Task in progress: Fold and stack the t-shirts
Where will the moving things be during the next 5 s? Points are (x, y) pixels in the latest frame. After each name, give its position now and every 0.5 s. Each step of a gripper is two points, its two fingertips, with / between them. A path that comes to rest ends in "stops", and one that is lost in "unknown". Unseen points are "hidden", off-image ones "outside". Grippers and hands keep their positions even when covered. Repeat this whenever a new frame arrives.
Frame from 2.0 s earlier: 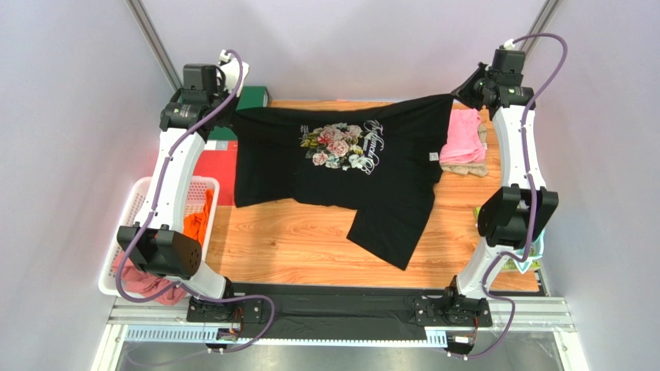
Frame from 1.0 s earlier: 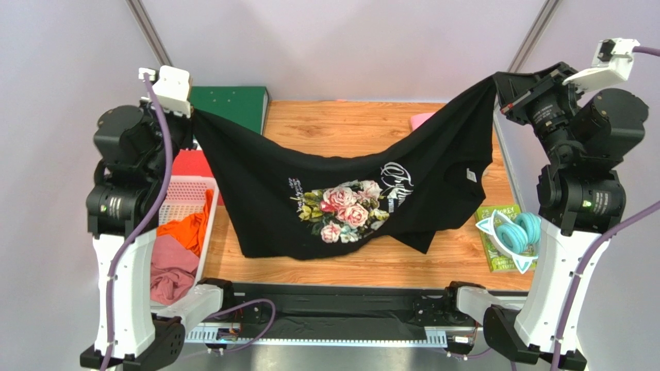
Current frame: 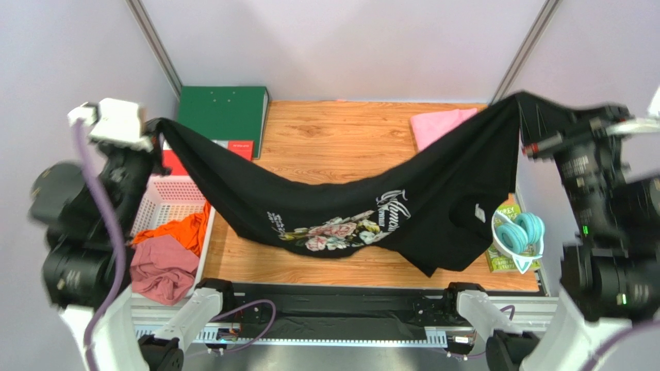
black t-shirt with floral print: (367, 200) (358, 211) (352, 194) (352, 202) (353, 208) (353, 208) (353, 208) (353, 208) (353, 208) (353, 208) (348, 211)
robot's left gripper: (162, 115)/(162, 115) (244, 143)/(244, 143) (237, 117)/(237, 117) (234, 155)/(234, 155) (242, 189)/(245, 191) (251, 157)/(267, 164) (267, 172)/(277, 176) (269, 182)/(278, 186) (265, 211)/(270, 217) (258, 229)/(262, 234) (261, 236)/(265, 242)
robot's right gripper: (524, 89)/(524, 89) (449, 91)/(449, 91) (434, 104)/(434, 104) (436, 137)/(436, 137) (436, 163)/(442, 167) (417, 120)/(425, 125) (384, 147)/(391, 151) (376, 157)/(384, 161) (379, 165)/(388, 169) stops

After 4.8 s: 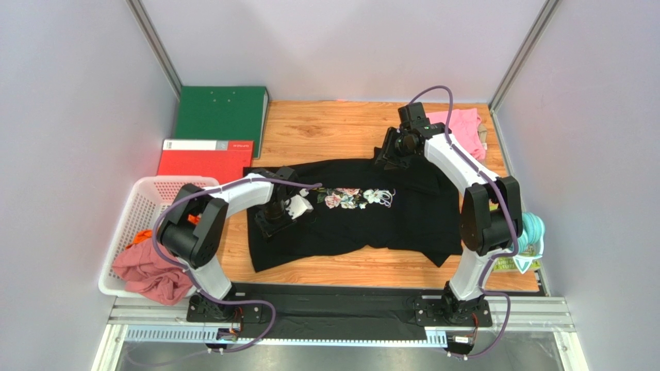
black t-shirt with floral print: (353, 208) (337, 218) (331, 222) stops
robot's left gripper: (265, 236)/(268, 241) (245, 242)/(248, 248) (254, 203)/(258, 209) (263, 193)/(267, 195) (266, 189)/(269, 191) (257, 182)/(261, 184) (258, 185)/(262, 186) (257, 192)/(260, 194) stops
robot's right gripper: (377, 164)/(385, 167) (376, 157)/(385, 161) (369, 158)/(378, 162) (353, 163)/(361, 165) (361, 164)/(370, 164) (362, 161)/(371, 161) (362, 162)/(367, 163) (368, 167)/(368, 167) (368, 173)/(368, 173) (359, 227)/(359, 227) (349, 234)/(361, 232)

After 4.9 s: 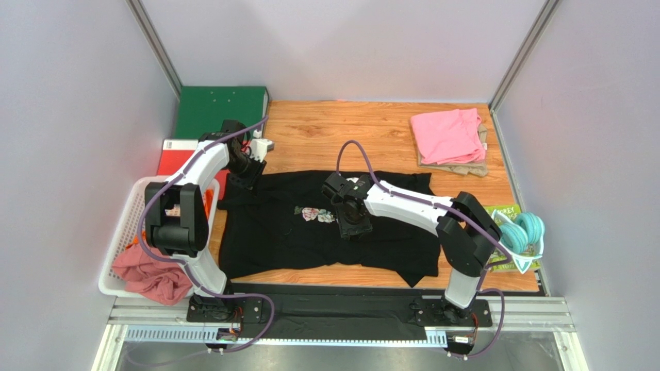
black t-shirt with floral print: (331, 223) (331, 223) (331, 223) (331, 223) (331, 223) (331, 223) (331, 223) (335, 220) (344, 214) stops
robot's right gripper: (349, 237)/(359, 235) (384, 175)/(397, 178) (386, 221)/(397, 222) (382, 232)/(393, 234) (401, 169)/(411, 172) (415, 180)/(427, 184) (421, 183)/(433, 189) (422, 183)/(422, 183) (431, 155)/(438, 160) (421, 149)/(436, 156) (381, 175)/(395, 181)

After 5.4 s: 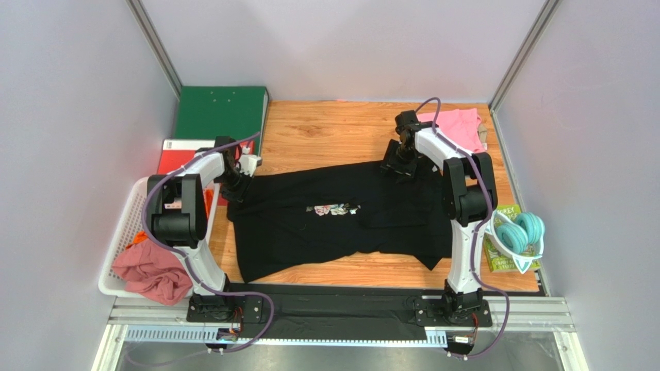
robot's left gripper: (239, 206)/(242, 208) (247, 190)/(251, 193) (251, 235)/(255, 241) (243, 251)/(246, 256) (248, 246)/(251, 252) (244, 254)/(248, 262) (242, 253)/(247, 265) (248, 247)/(256, 260) (264, 229)/(276, 232) (252, 229)/(262, 225) (264, 212)/(271, 222)
robot's right gripper: (384, 176)/(399, 181) (401, 170)/(415, 176) (405, 169)/(424, 176) (406, 235)/(426, 242) (412, 260)/(433, 268) (409, 254)/(430, 262) (406, 248)/(429, 255) (406, 247)/(430, 254) (406, 244)/(430, 252) (405, 246)/(429, 253) (401, 241)/(425, 248)

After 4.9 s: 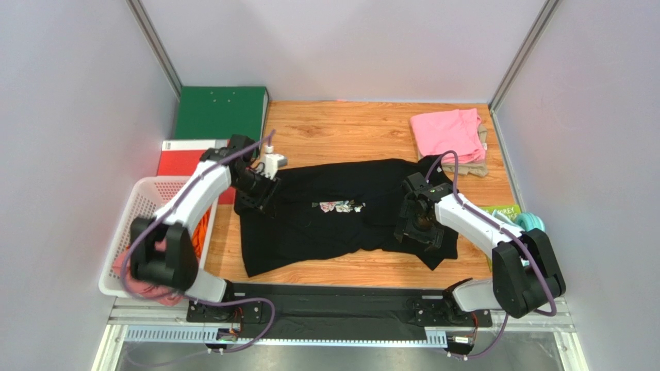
robot's left gripper: (267, 212)/(275, 216) (249, 245)/(250, 259) (244, 262)/(241, 275) (252, 260)/(249, 274) (248, 255)/(246, 269) (257, 259)/(254, 272) (257, 262)/(254, 274) (255, 269)/(255, 269) (256, 242)/(256, 242) (253, 247)/(253, 247) (252, 250)/(252, 250)
robot's right gripper: (401, 241)/(426, 248) (399, 240)/(424, 248) (399, 239)/(424, 247) (398, 238)/(423, 246) (396, 237)/(421, 245) (396, 237)/(421, 245) (396, 237)/(421, 246) (397, 239)/(422, 248) (408, 253)/(434, 263) (411, 247)/(436, 256) (416, 241)/(438, 252)

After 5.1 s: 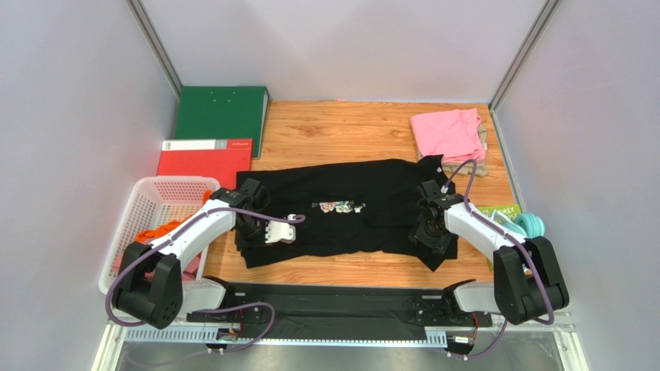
black t-shirt with floral print: (348, 210) (346, 210) (342, 212) (345, 229) stops
robot's left gripper: (251, 249)/(251, 249) (250, 244)/(250, 244) (242, 236)/(242, 236) (235, 241)/(235, 241) (238, 250)/(238, 255) (238, 261)/(237, 272) (245, 260)/(244, 275) (243, 269)/(243, 284) (244, 272)/(245, 282) (248, 273)/(248, 273) (248, 253)/(248, 253)
robot's right gripper: (417, 244)/(432, 252) (420, 242)/(420, 242) (426, 242)/(426, 242) (426, 254)/(426, 254) (414, 241)/(414, 241) stops

